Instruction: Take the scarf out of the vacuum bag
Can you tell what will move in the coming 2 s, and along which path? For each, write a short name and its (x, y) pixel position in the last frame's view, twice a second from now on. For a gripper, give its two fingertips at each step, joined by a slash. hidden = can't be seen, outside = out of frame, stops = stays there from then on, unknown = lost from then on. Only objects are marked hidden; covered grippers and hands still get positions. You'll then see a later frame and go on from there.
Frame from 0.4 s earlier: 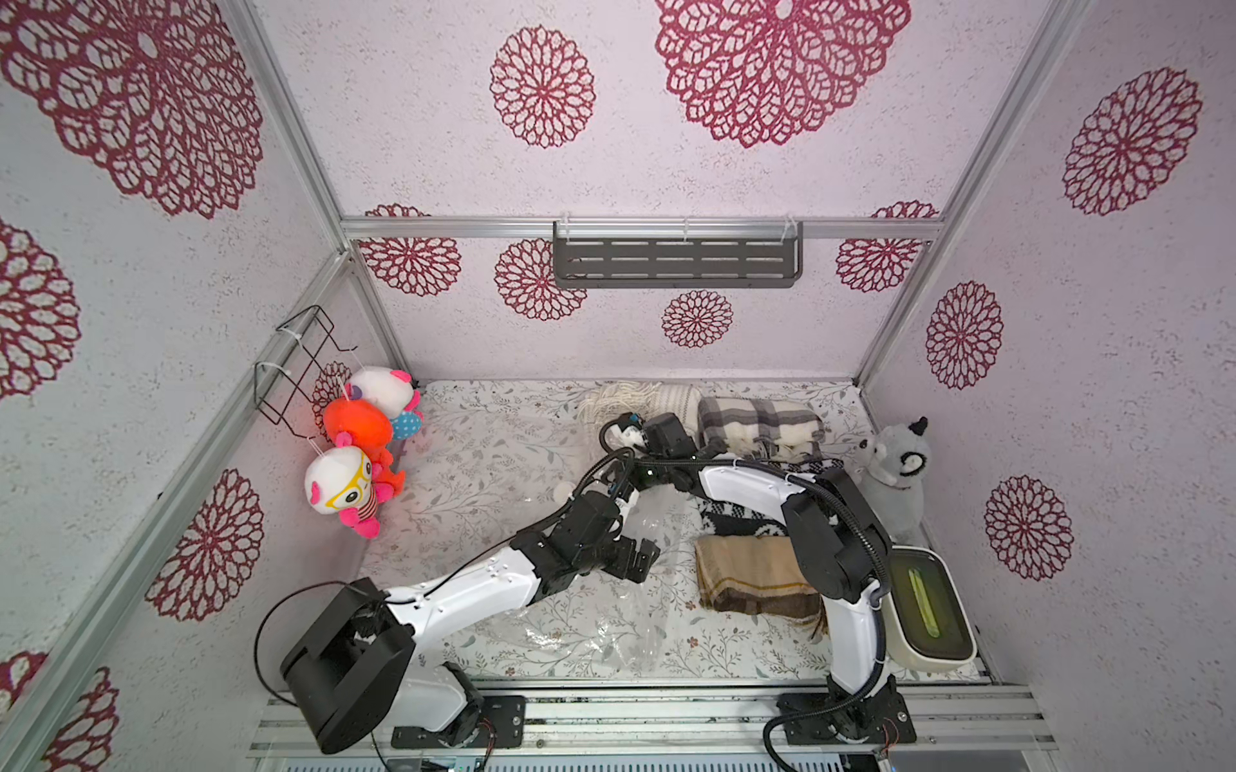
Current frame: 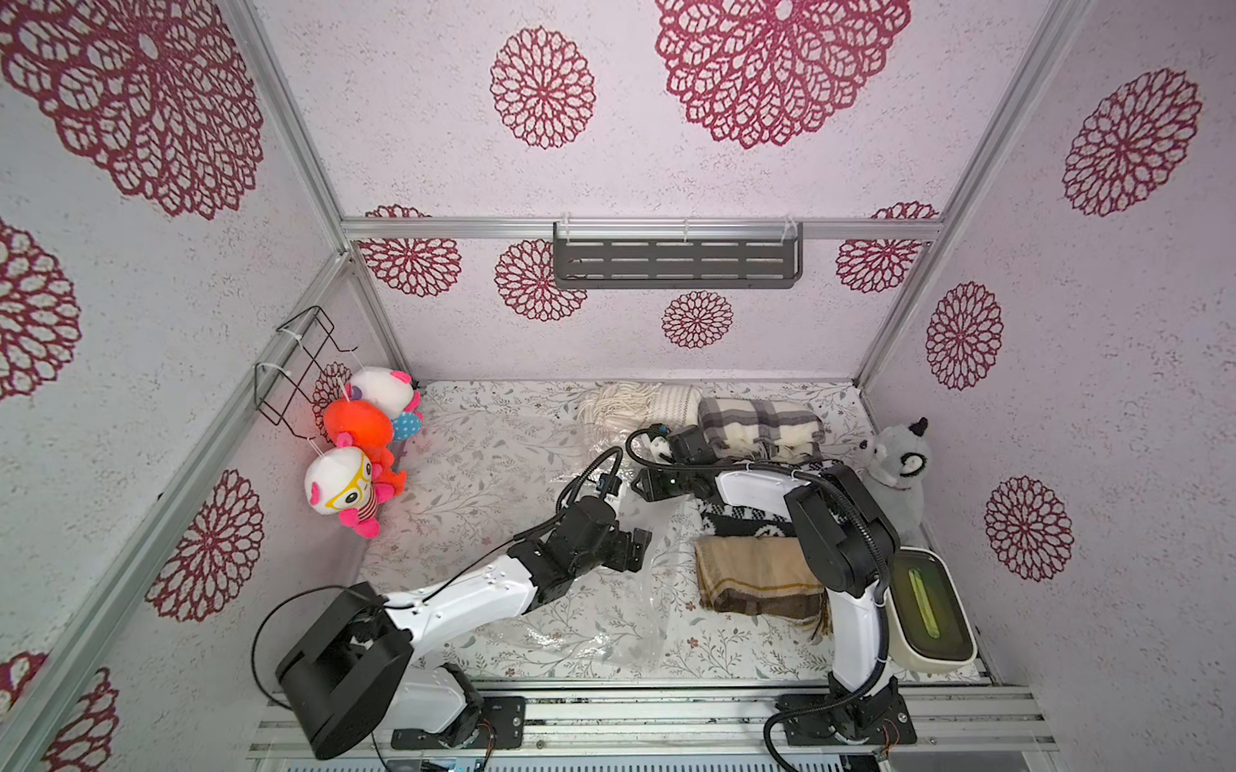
robot's left gripper: (611, 527)/(650, 536) (627, 543)/(663, 554) (476, 439)/(530, 430) (430, 494)/(477, 483) (425, 481)/(471, 468)
robot's right gripper: (631, 486)/(645, 483) (648, 462)/(664, 460) (792, 415)/(840, 424) (799, 499)/(847, 508) (797, 490)/(846, 498)

